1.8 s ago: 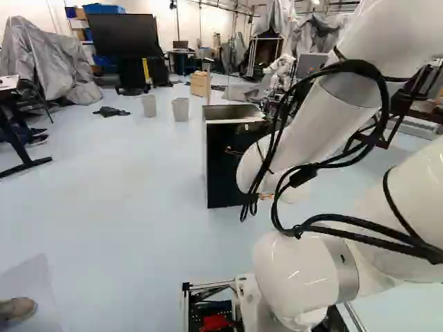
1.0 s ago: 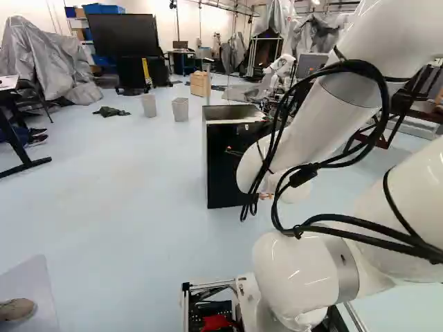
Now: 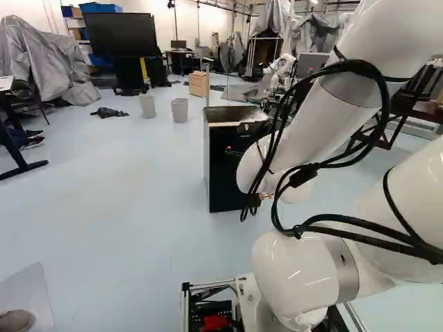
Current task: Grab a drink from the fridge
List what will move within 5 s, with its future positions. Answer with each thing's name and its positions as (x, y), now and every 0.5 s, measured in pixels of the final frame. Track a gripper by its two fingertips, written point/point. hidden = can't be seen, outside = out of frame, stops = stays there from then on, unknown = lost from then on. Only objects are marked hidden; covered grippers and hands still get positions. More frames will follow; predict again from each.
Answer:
black mini fridge door: (239, 168) (242, 170) (246, 172) (250, 175) (253, 178) (256, 179) stops
robot's right gripper: (229, 149)/(259, 148) (229, 149)/(259, 148) (229, 149)/(259, 148) (229, 149)/(259, 148) (229, 149)/(259, 148) (229, 149)/(259, 148) (227, 147)/(257, 147) (225, 141)/(255, 144) (224, 142)/(254, 147) (222, 144)/(252, 150) (220, 145)/(248, 151)

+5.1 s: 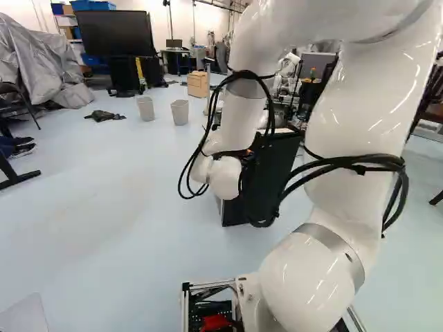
robot's right gripper: (219, 145)/(247, 151) (213, 147)/(241, 152) (210, 146)/(236, 152) (212, 141)/(236, 149) (217, 140)/(241, 149) (219, 139)/(242, 149) (221, 138)/(243, 148) (224, 140)/(246, 151) (226, 141)/(247, 153) stops

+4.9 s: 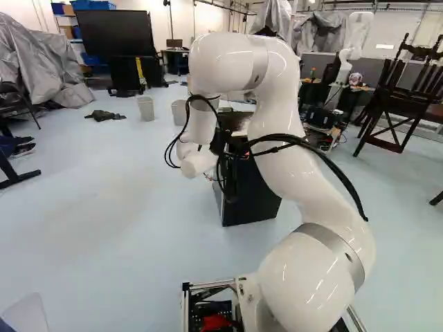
robot's right gripper: (228, 142)/(248, 154) (228, 144)/(249, 156) (226, 146)/(248, 157) (220, 145)/(242, 156) (219, 144)/(241, 155) (221, 142)/(242, 154) (224, 141)/(245, 152) (227, 139)/(248, 151) (229, 139)/(250, 151) (231, 140)/(252, 152) (235, 142)/(257, 154)

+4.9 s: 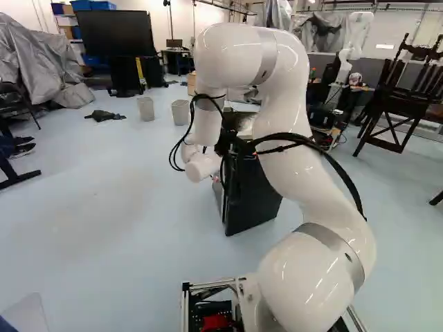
black mini fridge door: (259, 185) (260, 187) (261, 188) (263, 191) (266, 194) (270, 197) (275, 201) (281, 204) (289, 206) (297, 206) (305, 207)
robot's right gripper: (234, 141)/(256, 153) (236, 144)/(259, 156) (238, 148)/(262, 159) (243, 152)/(269, 163) (250, 155)/(278, 165) (261, 159)/(290, 171) (273, 163)/(303, 177) (287, 167)/(317, 183) (299, 170)/(329, 189) (311, 172)/(341, 193) (324, 173)/(352, 197)

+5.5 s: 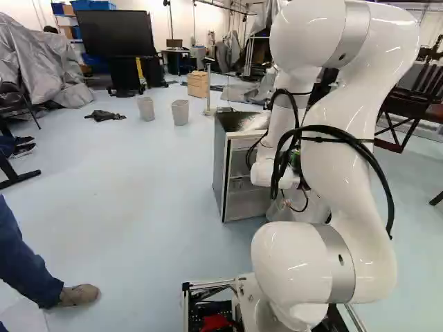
black mini fridge door: (314, 205) (320, 203) (325, 202) stops
robot's right gripper: (337, 174)/(362, 200) (351, 175)/(373, 202) (359, 177)/(380, 205) (347, 176)/(376, 201) (326, 173)/(361, 194) (304, 173)/(340, 188) (282, 172)/(317, 182) (263, 169)/(295, 175) (244, 168)/(275, 170) (239, 168)/(268, 168) (247, 165)/(276, 167)

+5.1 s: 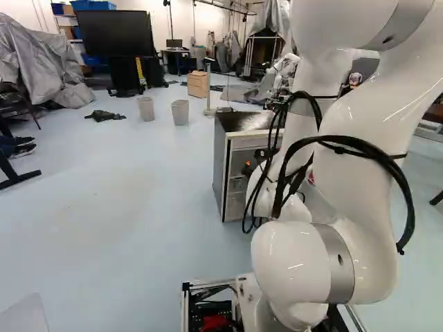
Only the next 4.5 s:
robot's right gripper: (249, 164)/(279, 166) (262, 158)/(291, 163) (273, 160)/(303, 168) (284, 162)/(315, 173) (290, 159)/(319, 172) (291, 159)/(319, 174) (291, 163)/(317, 180) (294, 164)/(318, 182) (294, 155)/(317, 173) (297, 152)/(320, 171)

